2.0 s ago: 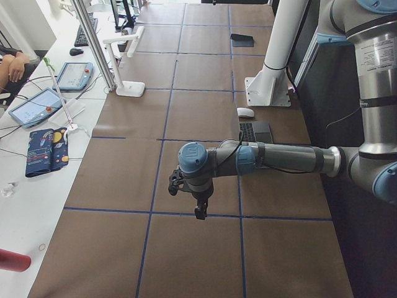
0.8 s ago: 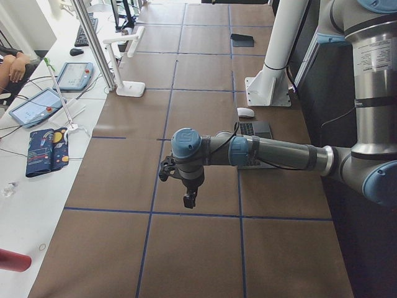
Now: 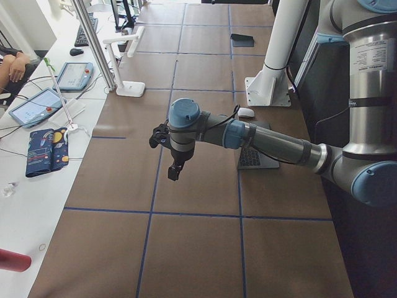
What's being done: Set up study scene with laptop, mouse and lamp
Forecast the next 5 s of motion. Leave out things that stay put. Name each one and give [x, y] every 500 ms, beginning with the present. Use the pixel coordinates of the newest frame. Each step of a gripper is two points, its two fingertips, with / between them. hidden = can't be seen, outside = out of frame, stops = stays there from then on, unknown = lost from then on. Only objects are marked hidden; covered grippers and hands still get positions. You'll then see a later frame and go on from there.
grey laptop: [254, 142] [254, 142] [254, 142] [254, 142] [254, 142] [254, 142] [254, 142] [251, 139] [248, 137] [233, 131] [218, 126]
robot's left gripper: [176, 178]/[187, 160] [170, 157]/[185, 142] [186, 122]/[202, 112] [208, 112]/[226, 105] [221, 117]/[239, 111] [227, 121]/[244, 116] [231, 122]/[241, 119] [233, 120]/[234, 119] [224, 115]/[225, 115] [214, 112]/[215, 112] [201, 101]/[202, 101]

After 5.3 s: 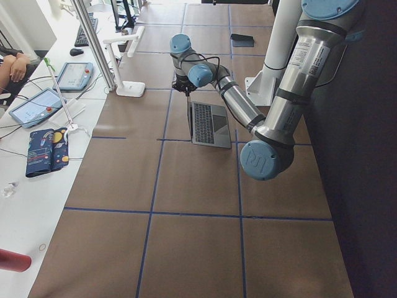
grey laptop: [208, 123] [195, 113] [181, 102] [171, 95] [167, 94] [164, 92] stops
robot's left gripper: [187, 95]/[188, 95] [171, 81]/[172, 81] [161, 70]/[162, 70] [154, 66]/[155, 66] [153, 66]/[156, 66] [151, 65]/[158, 67] [158, 76]/[168, 78] [164, 89]/[181, 90] [171, 103]/[189, 100] [182, 123]/[196, 115] [186, 124]/[199, 115]
robot's right gripper: [214, 4]/outside [214, 4]/outside [214, 4]/outside [215, 4]/outside [215, 4]/outside [215, 4]/outside [215, 4]/outside [214, 4]/outside [214, 4]/outside [214, 3]/outside [218, 9]/[217, 5]

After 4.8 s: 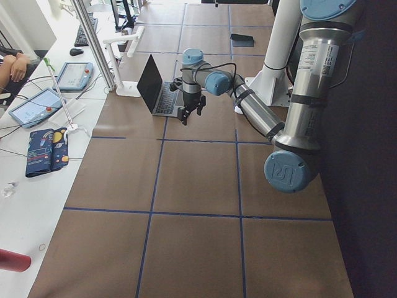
black mouse pad: [243, 40] [243, 40] [243, 40] [243, 40] [243, 40] [244, 41] [240, 41] [231, 44] [220, 49] [207, 55] [190, 63]
robot's right gripper: [217, 6]/[215, 1] [222, 16]/[221, 13] [228, 25]/[228, 22] [231, 33]/[231, 29] [233, 35]/[233, 32] [234, 35]/[234, 34] [232, 34]/[232, 34] [223, 35]/[223, 35] [212, 40]/[212, 40] [198, 48]/[198, 48] [182, 55]/[182, 55]

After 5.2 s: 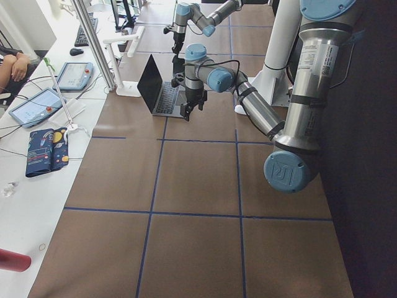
black mouse pad: [184, 66] [180, 67] [176, 69] stops
robot's left gripper: [188, 120]/[200, 110] [188, 119]/[200, 109] [189, 118]/[200, 108] [189, 118]/[200, 108] [192, 116]/[201, 104] [204, 111]/[211, 100] [223, 110]/[227, 99] [240, 112]/[242, 101] [246, 113]/[248, 103] stops
robot's right gripper: [177, 56]/[177, 56] [169, 59]/[169, 59] [168, 59]/[169, 58] [166, 58]/[172, 55] [168, 49]/[174, 45] [177, 39]/[181, 34] [193, 24]/[193, 18] [205, 7]/[202, 1] outside stops

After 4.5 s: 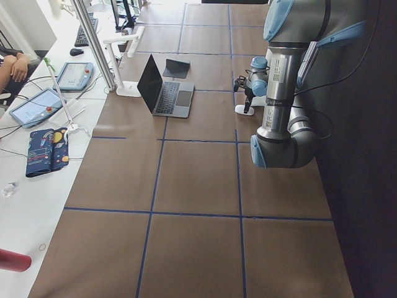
white computer mouse: [244, 110] [244, 110] [241, 106] [235, 101] [230, 96] [219, 88] [207, 78] [194, 68] [188, 66] [182, 65] [182, 65]
robot's left gripper: [245, 113]/[248, 103] [245, 114]/[248, 105] [245, 115]/[247, 108] [241, 111]/[243, 104] [232, 104]/[234, 97] [220, 94]/[222, 87] [208, 86]/[210, 79] [195, 74]/[197, 68] [185, 67]/[186, 62] [182, 68]/[182, 63] [183, 70]/[184, 64]

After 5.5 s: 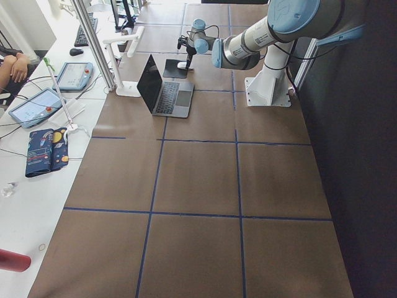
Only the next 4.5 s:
robot's left gripper: [187, 69]/[188, 63] [188, 67]/[189, 58] [186, 63]/[189, 54] [186, 63]/[189, 54] [188, 76]/[193, 67] [188, 92]/[195, 82] [178, 110]/[188, 100] [173, 147]/[183, 133] [182, 180]/[190, 163] [191, 213]/[196, 192]

